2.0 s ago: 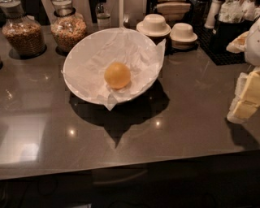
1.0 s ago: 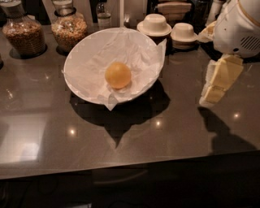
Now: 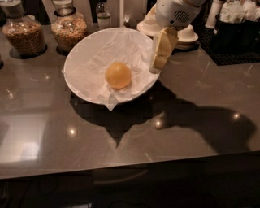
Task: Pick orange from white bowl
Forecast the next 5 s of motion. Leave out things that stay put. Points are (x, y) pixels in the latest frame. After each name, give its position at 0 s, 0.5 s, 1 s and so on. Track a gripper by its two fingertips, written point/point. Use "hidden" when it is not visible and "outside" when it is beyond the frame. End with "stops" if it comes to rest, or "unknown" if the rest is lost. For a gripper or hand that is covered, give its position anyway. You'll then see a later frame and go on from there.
robot gripper: (154, 71)/(145, 20) (146, 67)/(139, 19) (140, 65)/(134, 20) (122, 69)/(122, 35) (108, 72)/(111, 48) (105, 80)/(109, 56) (104, 85)/(109, 63) (105, 87)/(109, 64) (111, 90)/(118, 65) (119, 91)/(127, 65) (124, 89)/(131, 63)

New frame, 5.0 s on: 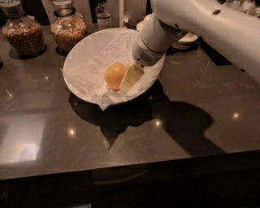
orange: (117, 76) (117, 76) (117, 76) (117, 76) (117, 76) (117, 76) (119, 77) (127, 69) (132, 61) (132, 58) (105, 70)
robot gripper: (124, 89)/(131, 63) (122, 87)/(129, 61) (117, 86)/(122, 61) (112, 89)/(120, 65) (110, 89)/(118, 67) (110, 89)/(118, 68) (113, 89)/(121, 68) (118, 82)/(127, 59) (121, 77)/(131, 50) (120, 77)/(129, 45) (89, 97)/(100, 47)

